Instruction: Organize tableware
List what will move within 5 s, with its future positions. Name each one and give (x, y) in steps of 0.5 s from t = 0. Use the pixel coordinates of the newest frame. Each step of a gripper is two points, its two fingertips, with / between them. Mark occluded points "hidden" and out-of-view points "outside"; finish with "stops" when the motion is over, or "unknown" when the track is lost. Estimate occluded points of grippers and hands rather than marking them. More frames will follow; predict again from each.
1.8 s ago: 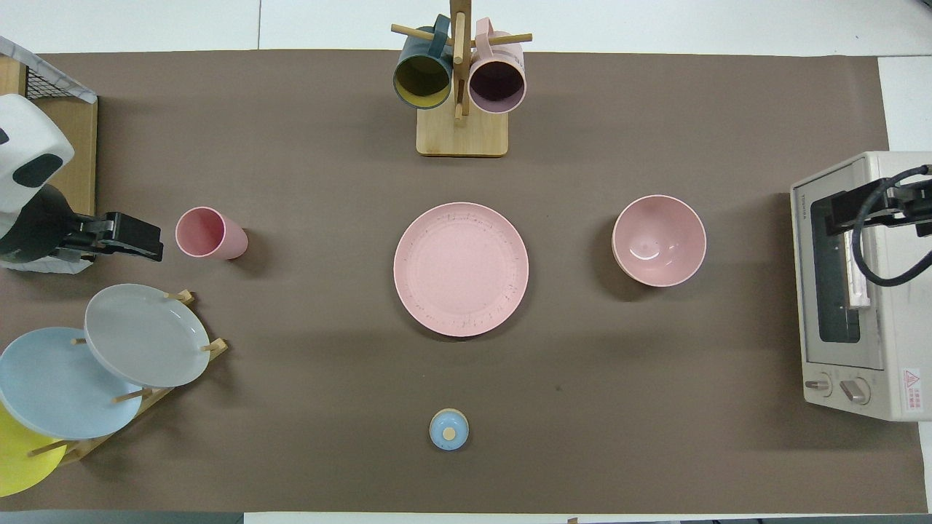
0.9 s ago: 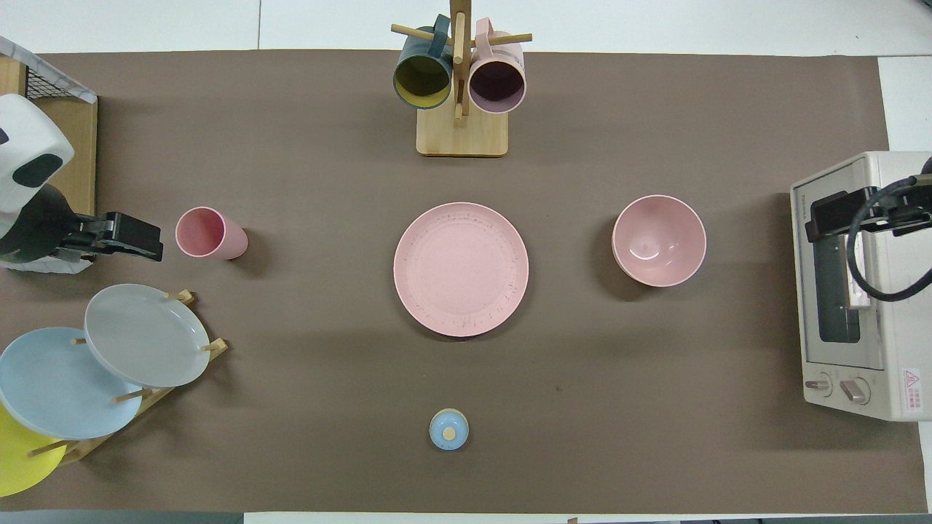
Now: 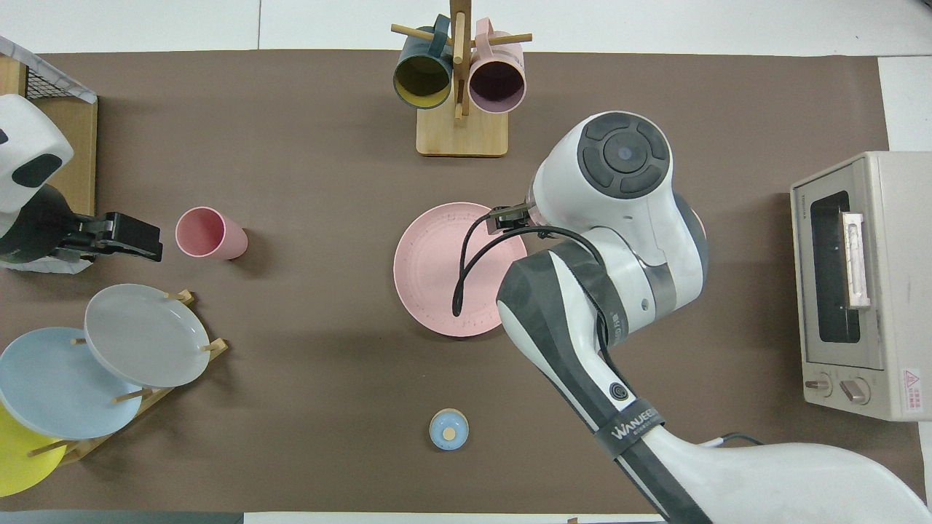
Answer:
pink bowl: (658, 240) hidden (658, 240) hidden (568, 227) (501, 244) (460, 257) (460, 261) (461, 262) (462, 262) hidden
robot's left gripper: (152, 250)/(75, 252) (152, 250)/(74, 252) (150, 250)/(73, 252) (149, 240)/(72, 243) (191, 209)/(125, 212) (223, 196)/(165, 200) (240, 209)/(186, 215) (239, 201)/(186, 211) (242, 210)/(189, 220) (249, 221)/(201, 231) (232, 228)/(228, 228)
robot's right gripper: (565, 215)/(507, 225) (624, 227)/(567, 233) (641, 252)/(596, 254) (625, 263)/(613, 265) (572, 243)/(569, 244) (419, 269)/(417, 269) (421, 262)/(419, 263) (421, 270)/(419, 270) (416, 275)/(413, 276) (423, 273)/(410, 275) (455, 245)/(430, 247)

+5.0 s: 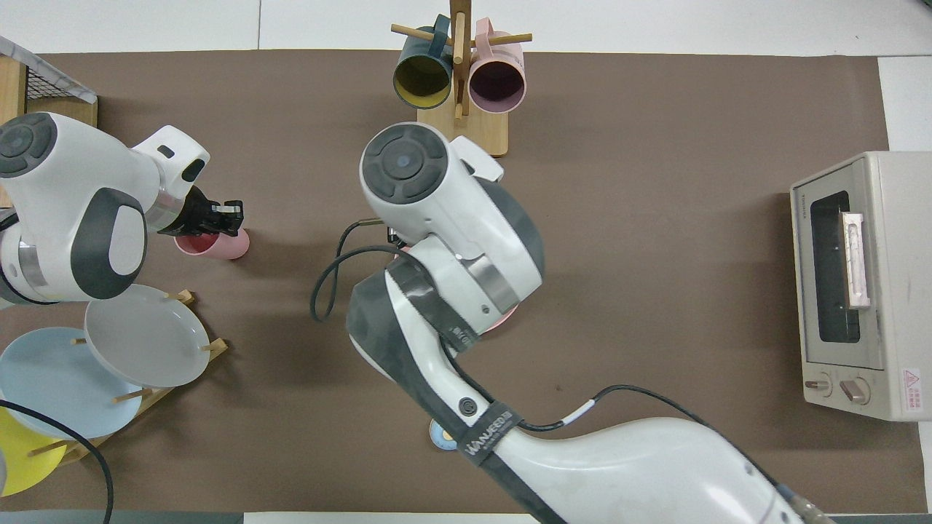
pink plastic cup: (211, 234) (211, 222) (347, 256) (425, 277) hidden hidden hidden hidden (465, 255) stops
robot's left gripper: (231, 228)/(228, 228) (234, 214)/(231, 214) (377, 239)/(374, 240) (467, 259)/(464, 260) (478, 250)/(476, 251) (479, 240)/(476, 241) (478, 242)/(476, 243) (490, 236)/(464, 248) (495, 222)/(443, 247) (410, 197)/(349, 222) (197, 176)/(126, 191)
robot's right gripper: (459, 241)/(434, 242) (542, 216)/(509, 214) (771, 182)/(719, 180) (858, 214)/(779, 210) (871, 229)/(792, 225) (879, 231)/(801, 226) (893, 233)/(815, 226) (898, 231)/(817, 225) (912, 232)/(830, 226) stops

